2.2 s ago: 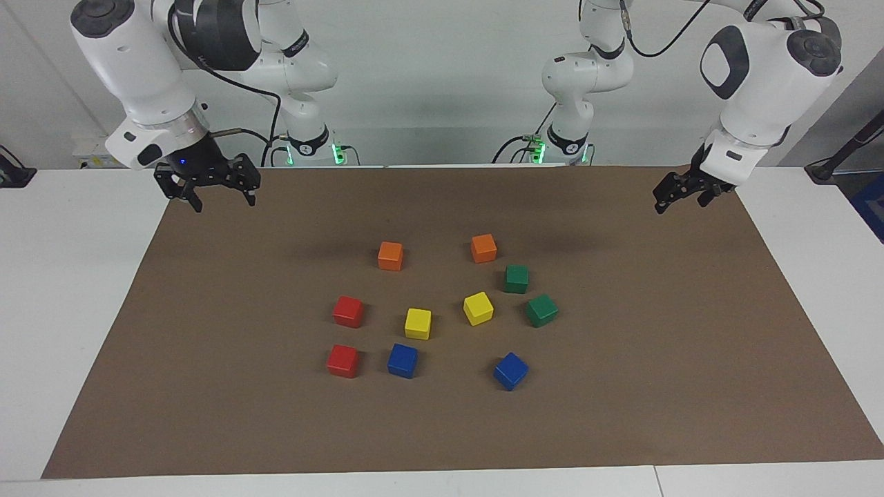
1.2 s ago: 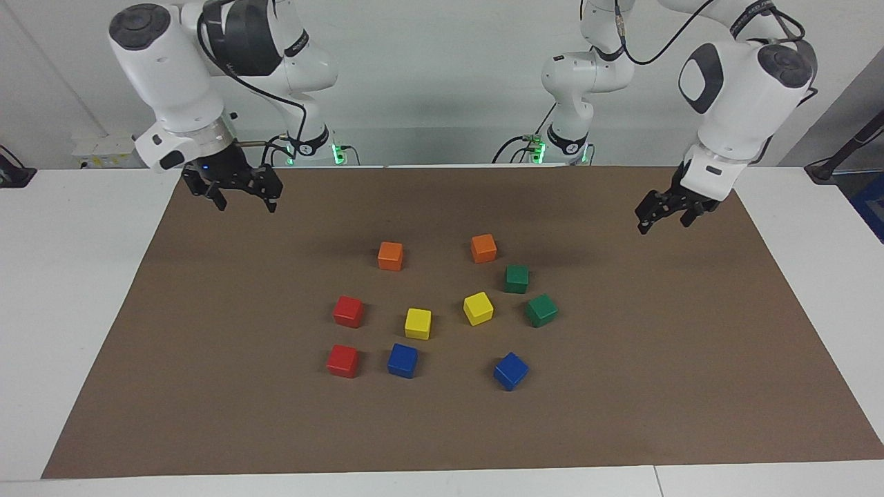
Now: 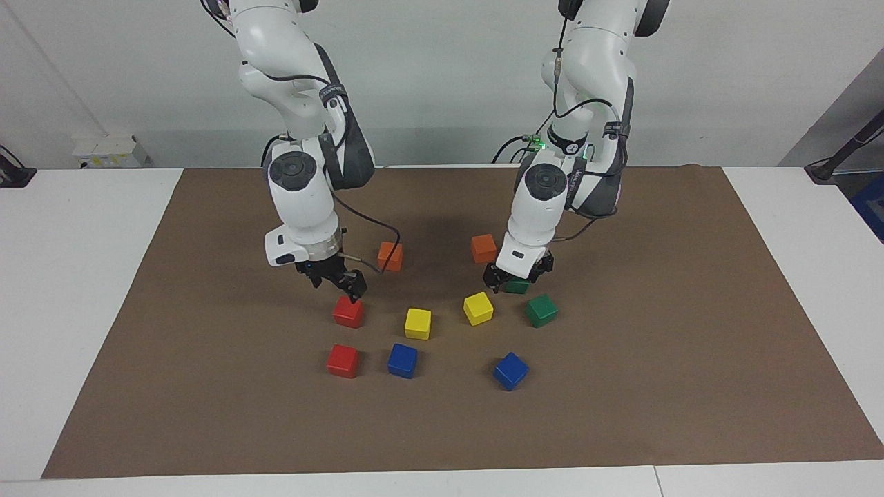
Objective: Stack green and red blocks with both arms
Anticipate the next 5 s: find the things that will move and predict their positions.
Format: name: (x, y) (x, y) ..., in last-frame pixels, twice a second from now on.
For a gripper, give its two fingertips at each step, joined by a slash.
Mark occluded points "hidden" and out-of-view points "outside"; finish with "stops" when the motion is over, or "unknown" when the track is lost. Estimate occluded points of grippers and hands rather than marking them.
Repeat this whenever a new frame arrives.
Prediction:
red block: (348, 311) (348, 311) (347, 312) (336, 311) (291, 301) (235, 295) (236, 307) stops
green block: (515, 279) (515, 279) (515, 279) (515, 279) (526, 275) (575, 269) (665, 285) (658, 300) stops
robot's left gripper: (497, 292)/(531, 283) (499, 292)/(533, 283) (495, 287)/(530, 279) (499, 285)/(534, 276) (499, 283)/(529, 274) (558, 260)/(580, 254) (654, 281)/(676, 277) (644, 302)/(664, 297) (645, 309)/(676, 297) (543, 330)/(573, 310) (539, 335)/(569, 316)
robot's right gripper: (319, 287)/(352, 301) (330, 306)/(364, 317) (334, 314)/(360, 321) (336, 316)/(356, 321) (274, 298)/(298, 299) (220, 299)/(245, 297) (227, 312)/(250, 311) (217, 312)/(255, 310) (229, 301)/(273, 303) (288, 327)/(329, 336) (312, 351)/(352, 361)

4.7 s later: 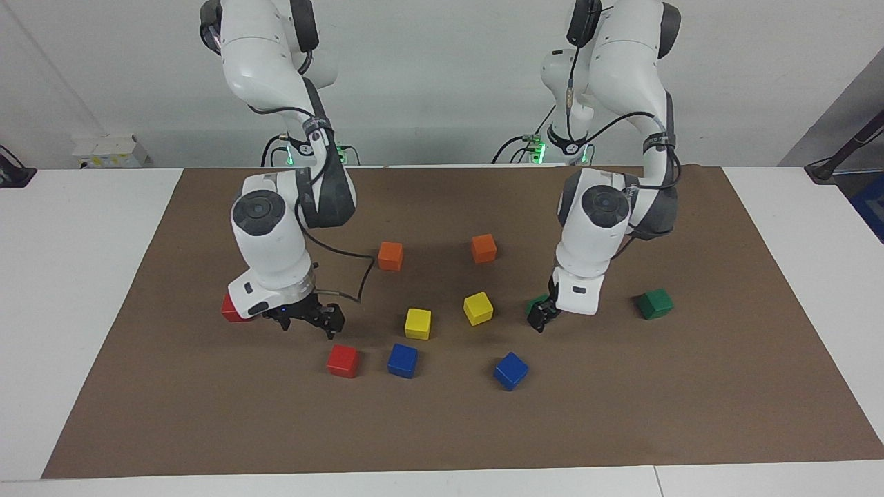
red block: (343, 360) (343, 361) (343, 363) (331, 360) (271, 328) (232, 305) stops
green block: (541, 309) (543, 308) (548, 305) (635, 283) (672, 283) (670, 289) (665, 291) stops
robot's left gripper: (536, 334)/(566, 315) (530, 331)/(560, 313) (541, 317)/(559, 306) (632, 281)/(654, 274) (664, 290)/(686, 287) (657, 297)/(678, 293) (655, 298)/(675, 294) (653, 292)/(688, 284) (652, 245)/(692, 238) (645, 231)/(686, 224) (642, 230)/(683, 224)
robot's right gripper: (303, 338)/(343, 347) (317, 357)/(356, 367) (327, 363)/(356, 372) (330, 364)/(352, 371) (252, 330)/(277, 331) (217, 305)/(241, 305) (217, 305)/(241, 305) (218, 305)/(243, 305) (203, 295)/(246, 294) (196, 245)/(244, 242) (200, 208)/(248, 203)

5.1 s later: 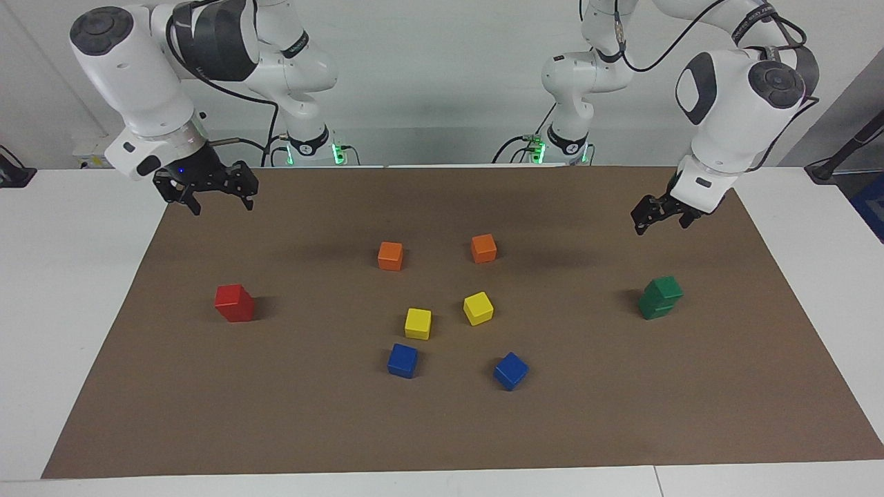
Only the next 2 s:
robot's left gripper: (642, 230)/(683, 223) (642, 221)/(683, 214) (637, 219)/(676, 213) (642, 212)/(682, 206) (650, 199)/(692, 193)

